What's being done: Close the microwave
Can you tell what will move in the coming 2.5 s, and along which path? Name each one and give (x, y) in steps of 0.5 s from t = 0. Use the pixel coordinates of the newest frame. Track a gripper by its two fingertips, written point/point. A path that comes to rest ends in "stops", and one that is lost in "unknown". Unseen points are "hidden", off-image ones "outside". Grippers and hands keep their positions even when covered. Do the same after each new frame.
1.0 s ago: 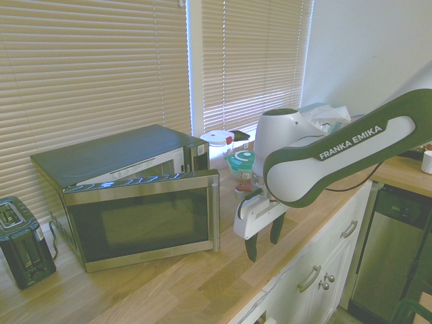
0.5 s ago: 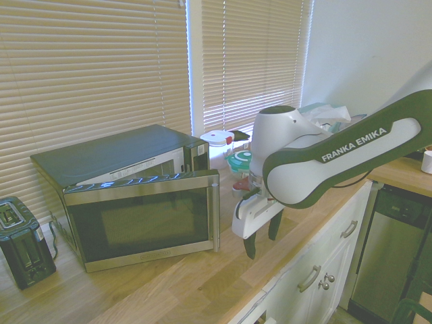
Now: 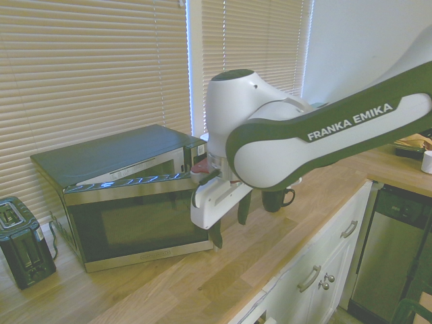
microwave door: (146, 222) (146, 221) (139, 214) (135, 210) stops
gripper: (240, 220)/(219, 241) (214, 207)/(192, 228) (195, 192)/(173, 210) (181, 179)/(160, 193) (181, 175)/(160, 189) (187, 170)/(166, 184)

